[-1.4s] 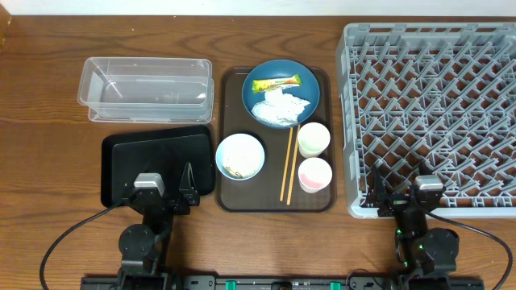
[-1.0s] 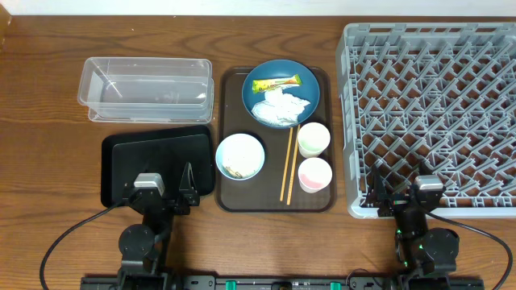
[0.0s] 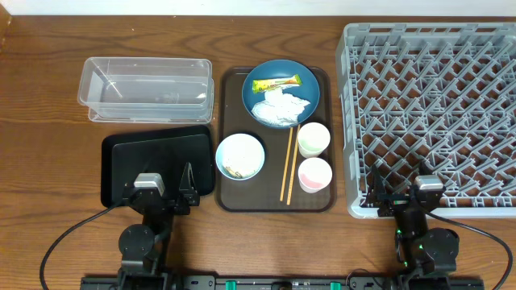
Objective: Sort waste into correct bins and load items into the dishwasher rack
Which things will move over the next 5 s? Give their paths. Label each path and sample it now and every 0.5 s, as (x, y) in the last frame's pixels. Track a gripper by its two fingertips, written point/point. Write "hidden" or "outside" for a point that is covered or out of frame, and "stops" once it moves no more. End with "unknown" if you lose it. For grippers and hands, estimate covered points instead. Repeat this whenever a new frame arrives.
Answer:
robot's left gripper: (149, 167)/(187, 165) (149, 167)/(187, 165) (151, 173)/(189, 169) (148, 167)/(187, 160) (149, 180)/(188, 173) (158, 163)/(196, 156) (176, 116)/(214, 114) (245, 81)/(279, 96) (261, 71)/(292, 89) (267, 71)/(294, 90) (268, 86)/(290, 101)
robot's right gripper: (374, 166)/(417, 163) (375, 165)/(419, 163) (371, 166)/(414, 163) (375, 146)/(421, 144) (372, 139)/(416, 138) stops

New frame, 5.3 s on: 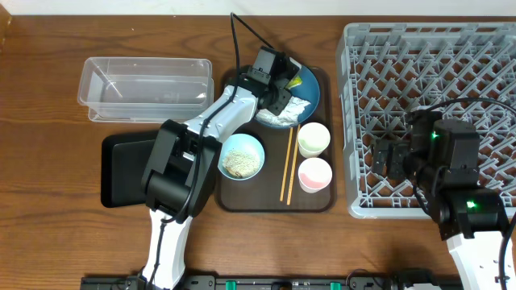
yellow snack wrapper: (278, 84) (278, 83) (277, 82) (278, 83) hidden hidden hidden hidden (155, 93) (143, 93) (139, 93)
crumpled white napkin: (281, 108) (281, 108) (281, 108) (281, 108) (282, 108) (279, 102) (231, 75) (207, 79) (190, 92) (185, 94) hidden
robot's left gripper: (276, 90)/(282, 95) (274, 89)/(278, 91) (268, 75)/(287, 87) (269, 82)/(287, 95) (276, 88)/(278, 89) (270, 84)/(271, 84) (219, 56)/(220, 56) (155, 52)/(156, 52) (155, 70)/(171, 70) (187, 107)/(205, 104) (237, 135)/(255, 135)

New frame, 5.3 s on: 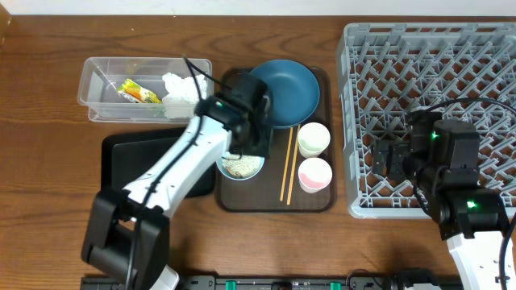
light blue bowl: (240, 156) (240, 156) (240, 156) (239, 158) (234, 161) (211, 154) (190, 147) (179, 139) (158, 135) (157, 135) (197, 144)
white rice leftovers: (240, 163) (240, 163) (240, 163) (239, 164) (234, 168) (206, 163) (182, 161) (175, 169) (169, 168) stops
robot's left gripper: (253, 148)/(270, 150) (258, 161)/(271, 163) (262, 163)/(266, 164) (261, 164)/(262, 164) (255, 163)/(256, 163) (219, 142)/(220, 141) (196, 138)/(197, 138) (173, 127)/(173, 126) (153, 124)/(153, 124) (152, 123)/(152, 122) (191, 125)/(191, 125)

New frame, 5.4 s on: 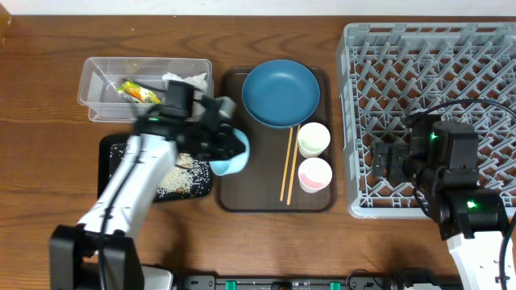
light blue bowl: (229, 152) (248, 155) (264, 159) hidden hidden (256, 154) stops
pink cup: (314, 175) (314, 175) (314, 175) (312, 173) (299, 163) (292, 148) (294, 137) (294, 140) (294, 140) (293, 140) (303, 130)
robot's left gripper: (247, 151)/(248, 151) (262, 159)/(271, 161) (275, 152)/(288, 157) (291, 166)/(304, 173) (291, 176)/(292, 177) (274, 130)/(275, 130) (288, 140)/(288, 140) (289, 142)/(290, 142) (290, 143)/(290, 142) (290, 143)/(290, 142) (268, 140)/(276, 137)
robot's right gripper: (371, 146)/(415, 146) (371, 146)/(415, 146) (371, 146)/(415, 146) (371, 147)/(415, 146) (371, 150)/(415, 150) (361, 152)/(402, 146) (313, 174)/(328, 148) (297, 165)/(306, 133) (295, 159)/(299, 133) (295, 156)/(299, 133) (304, 144)/(315, 129)

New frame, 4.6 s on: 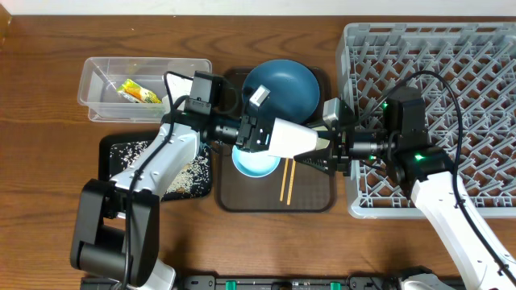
pink cup: (293, 139) (325, 128) (433, 113) (511, 151) (513, 161) (511, 163) (509, 166) hidden hidden hidden hidden
pale green cup: (313, 140) (313, 140) (313, 140) (313, 140) (313, 140) (313, 140) (313, 140) (308, 134) (301, 124) (293, 114) (297, 118)
robot's left gripper: (289, 143)/(290, 142) (253, 138)/(262, 134) (197, 132)/(211, 129) (193, 134)/(207, 131) (192, 136)/(207, 133) (192, 136)/(208, 132) (234, 110)/(252, 112) (287, 125)/(304, 130) (298, 143)/(299, 143) (283, 115)/(283, 115) (283, 121)/(284, 120)
robot's right gripper: (295, 155)/(299, 133) (315, 143)/(328, 131) (430, 114)/(454, 120) outside outside outside (459, 111)/(490, 136) (428, 109)/(463, 127) (424, 117)/(459, 136) (391, 132)/(419, 133) (323, 161)/(332, 136)

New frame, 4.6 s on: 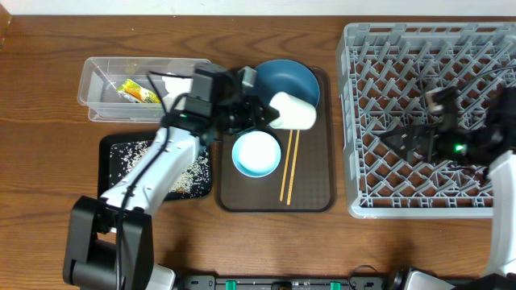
pale green cup: (292, 112) (298, 120) (303, 126) (305, 126) (330, 125) (422, 109) (472, 134) (466, 142) stops
robot's left gripper: (277, 113)/(278, 113) (285, 122)/(285, 122) (292, 131)/(292, 131) (291, 133)/(294, 129) (261, 147)/(273, 141) (219, 136)/(236, 133) (216, 137)/(233, 134) (215, 137)/(234, 134) (211, 141)/(231, 138) (172, 157)/(195, 148) (156, 162)/(179, 150)
robot's right gripper: (376, 139)/(401, 134) (316, 164)/(322, 135) (302, 148)/(307, 114) (303, 142)/(306, 122) (322, 142)/(336, 133) (425, 114)/(450, 117) (471, 133)/(494, 145) (451, 132)/(488, 153) (433, 106)/(469, 122) (320, 112)/(355, 104) (281, 144)/(298, 141)

